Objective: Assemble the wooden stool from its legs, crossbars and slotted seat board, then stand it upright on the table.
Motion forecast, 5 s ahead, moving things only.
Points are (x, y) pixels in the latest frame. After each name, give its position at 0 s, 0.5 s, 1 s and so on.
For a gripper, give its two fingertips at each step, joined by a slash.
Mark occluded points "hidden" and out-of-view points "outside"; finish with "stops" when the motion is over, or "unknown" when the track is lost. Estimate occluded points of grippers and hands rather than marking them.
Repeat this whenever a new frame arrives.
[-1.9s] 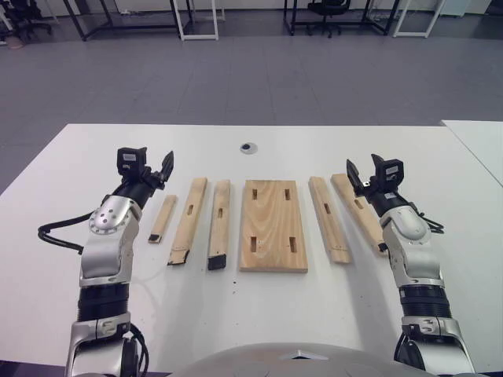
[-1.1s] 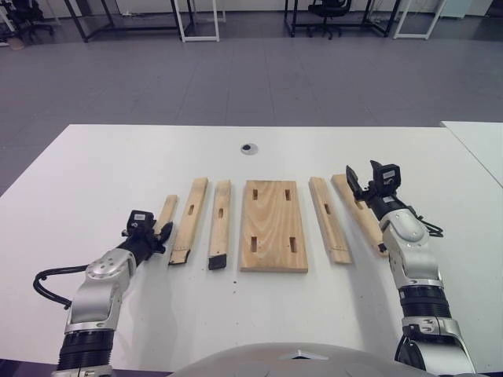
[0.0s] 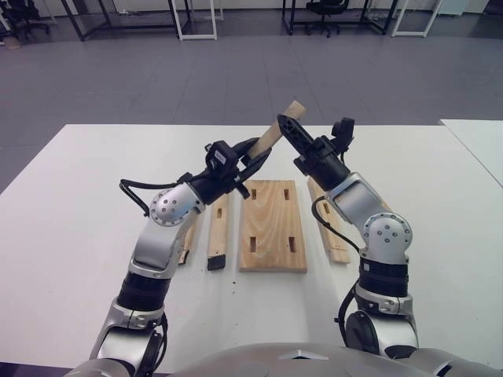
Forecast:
short wooden crossbar: (274, 132) (289, 141) (351, 190) (345, 189) (343, 189) (342, 191) (338, 193) (339, 192) (340, 192) (343, 173) (313, 154)
wooden stool leg: (329, 219) (330, 220) (329, 219) (328, 219) (330, 219) (333, 219) (334, 220) (334, 219) (335, 219) (334, 195) (289, 164)
left gripper: (259, 138)/(271, 148) (262, 148)/(273, 161) (203, 137)/(223, 142) (202, 138)/(222, 143) (202, 140)/(222, 144) (202, 141)/(221, 145) (203, 143)/(222, 148) (205, 142)/(224, 148) (207, 142)/(227, 148) (212, 149)/(228, 148) (235, 143)/(244, 142)
right gripper: (277, 115)/(285, 118) (292, 127)/(299, 130) (354, 177)/(362, 181) (347, 176)/(355, 179) (343, 175)/(351, 178) (340, 179)/(349, 180) (331, 186)/(345, 184) (327, 196)/(345, 192) (325, 220)/(345, 213) (328, 205)/(347, 198) (291, 185)/(310, 171)

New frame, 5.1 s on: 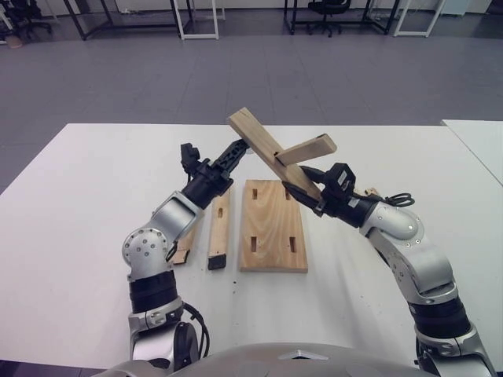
short wooden crossbar: (306, 150) (309, 154) (296, 165) (270, 170) (244, 188) (233, 197) (251, 206) (276, 210) (284, 206) (283, 202) (282, 200)
wooden stool leg: (277, 158) (278, 159) (268, 174) (243, 178) (213, 198) (200, 206) (212, 204) (235, 198) (243, 193) (243, 190) (243, 188)
slotted wooden seat board: (273, 226) (273, 226) (273, 226) (273, 226) (270, 227) (266, 227) (266, 227) (276, 224) (281, 220) (281, 216) (281, 214)
left gripper: (240, 141)/(248, 141) (247, 145)/(254, 144) (246, 147)/(253, 145) (219, 155)/(225, 152) (191, 174)/(196, 173) (180, 182)/(185, 181) (196, 182)/(207, 180) (222, 179)/(237, 177) (224, 187)/(242, 188) (208, 205)/(234, 210) (199, 221)/(225, 228)
right gripper: (282, 181)/(300, 166) (281, 184)/(299, 169) (275, 196)/(292, 180) (273, 215)/(289, 192) (293, 240)/(310, 219) (297, 252)/(314, 232) (297, 251)/(314, 231) (304, 248)/(322, 228) (316, 237)/(335, 219) (328, 220)/(350, 206) (330, 210)/(355, 198)

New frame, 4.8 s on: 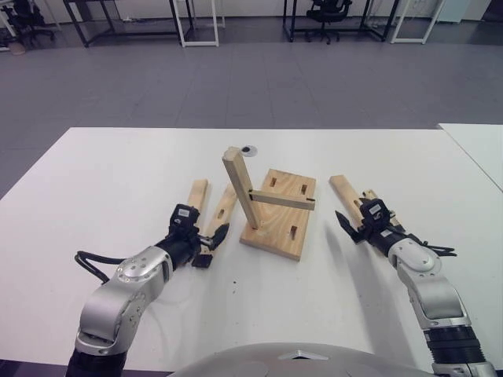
short wooden crossbar: (282, 200) (282, 200) (282, 200) (283, 200) (283, 200) (283, 200) (287, 201) (308, 206) (320, 210) (320, 209) (314, 206)
wooden stool leg: (243, 188) (242, 188) (242, 188) (242, 188) (242, 188) (243, 188) (247, 190) (265, 200) (277, 207) (277, 207) (272, 205)
wooden leg with black tip: (218, 225) (217, 223) (234, 174) (254, 114) (275, 54) (329, 121) (373, 178) (375, 195) (376, 204) (376, 202) (363, 199)
slotted wooden seat board: (281, 214) (281, 214) (281, 214) (281, 213) (281, 213) (281, 213) (283, 214) (294, 218) (301, 220) (301, 220) (296, 218)
left gripper: (198, 215)/(229, 223) (200, 230)/(219, 235) (208, 187)/(226, 198) (218, 130)/(237, 148) (228, 73)/(248, 97) (226, 145)/(243, 169) (228, 204)/(242, 228) (246, 213)/(261, 239) (257, 217)/(273, 244) (256, 215)/(273, 241) (258, 214)/(276, 240)
right gripper: (335, 210)/(359, 198) (324, 210)/(348, 199) (318, 150)/(340, 142) (314, 75)/(332, 71) (310, 0)/(324, 0) (357, 82)/(367, 85) (395, 151)/(402, 155) (396, 162)/(405, 165) (396, 167)/(405, 170) (392, 163)/(402, 165) (373, 162)/(385, 164)

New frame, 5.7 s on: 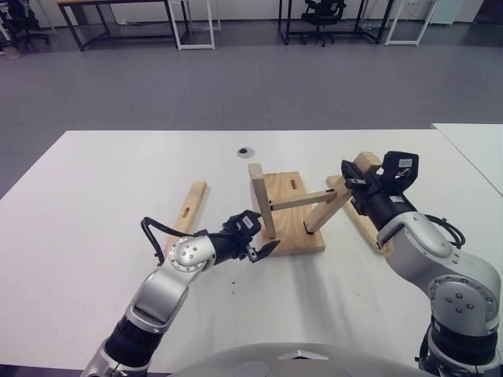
short wooden crossbar: (303, 200) (301, 201) (299, 201) (296, 202) (288, 198) (273, 202) (243, 217) (229, 223) (229, 212) (233, 179) (238, 173)
wooden stool leg: (263, 201) (261, 201) (260, 202) (259, 202) (250, 195) (237, 193) (210, 195) (197, 197) (201, 196) (211, 190) (218, 187)
wooden leg with black tip: (340, 195) (338, 193) (336, 192) (333, 191) (327, 191) (310, 201) (276, 228) (262, 240) (257, 218) (248, 161) (252, 150)
slotted wooden seat board: (286, 214) (284, 213) (282, 213) (280, 212) (278, 206) (272, 210) (262, 224) (257, 231) (260, 229) (269, 221) (274, 221)
wooden leg with black tip: (360, 214) (360, 214) (360, 214) (360, 214) (360, 214) (361, 214) (363, 214) (364, 214) (365, 214) (367, 214) (373, 216)
left gripper: (261, 214)/(281, 240) (233, 174)/(258, 203) (204, 135)/(234, 165) (176, 96)/(211, 128) (218, 101)/(251, 119) (219, 125)/(248, 138) (180, 175)/(203, 195) (191, 212)/(205, 237) (201, 207)/(212, 232) (200, 178)/(211, 198) (210, 210)/(221, 238)
right gripper: (342, 161)/(358, 163) (353, 146)/(370, 142) (364, 131)/(382, 122) (376, 115)/(395, 101) (340, 118)/(355, 113) (324, 130)/(336, 127) (315, 165)/(327, 152) (309, 187)/(319, 175) (304, 205)/(313, 190) (319, 220)/(327, 203) (311, 202)/(321, 189)

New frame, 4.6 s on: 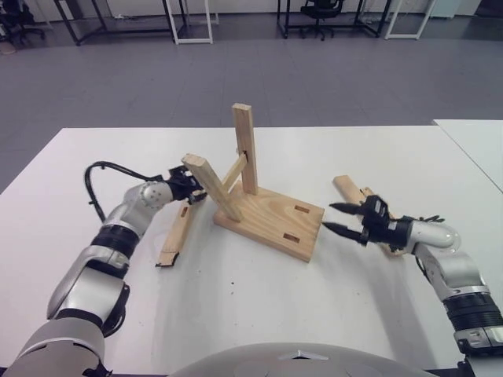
short wooden crossbar: (233, 173) (240, 174) (273, 161) (281, 160) stops
wooden stool leg: (213, 188) (219, 186) (243, 158) (250, 156) stops
wooden leg with black tip: (246, 149) (254, 150) (304, 154) (313, 155) stops
slotted wooden seat board: (271, 220) (275, 221) (280, 227) stops
short wooden crossbar: (382, 210) (388, 214) (385, 213) (384, 211) (391, 148) (398, 85) (343, 71) (274, 69) (221, 89) (194, 140) (167, 192)
wooden leg with black tip: (368, 214) (374, 217) (370, 228) stops
left gripper: (200, 172)/(211, 192) (213, 220)/(223, 249) (233, 192)/(248, 214) (219, 183)/(241, 197) (202, 116)/(219, 122) (184, 49)/(198, 46) (189, 36)/(201, 31) (200, 36)/(210, 30) (198, 59)/(207, 54) (177, 118)/(185, 114) (156, 176)/(163, 174)
right gripper: (321, 223)/(329, 205) (308, 197)/(319, 185) (309, 228)/(318, 214) (373, 188)/(391, 185) (382, 144)/(402, 139) (392, 100)/(412, 93) (344, 92)/(362, 80) (281, 93)/(296, 76) (257, 109)/(272, 90) (292, 146)/(311, 131) (326, 184)/(349, 173)

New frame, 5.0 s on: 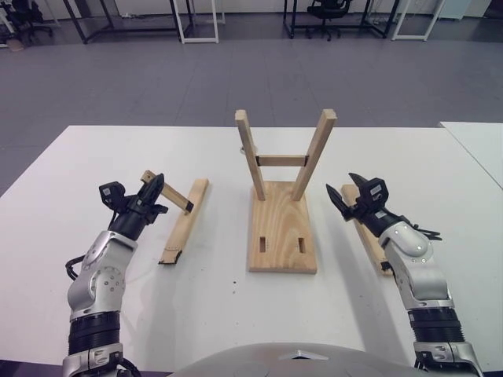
wooden stool leg: (185, 221) (181, 224) (177, 231) (176, 231) (175, 231) (170, 211) (161, 177) (208, 50) (278, 84) (327, 152) (362, 214)
short wooden crossbar: (167, 192) (162, 196) (158, 203) (162, 202) (166, 201) (157, 185) (141, 157) (161, 23) (242, 63) (296, 137) (334, 202)
left gripper: (156, 176)/(163, 174) (151, 180)/(157, 178) (147, 186)/(153, 184) (153, 197)/(165, 197) (159, 208)/(176, 211) (156, 204)/(175, 207) (146, 190)/(166, 192) (177, 74)/(207, 90) (235, 101)/(259, 124) (220, 129)/(246, 149) (193, 152)/(224, 167)
right gripper: (326, 184)/(349, 173) (323, 188)/(345, 177) (325, 189)/(347, 178) (323, 189)/(345, 177) (321, 189)/(343, 176) (321, 177)/(342, 167) (322, 157)/(341, 152) (328, 24)/(338, 24) (326, 4)/(340, 4) (356, 86)/(367, 87) (385, 171)/(394, 174)

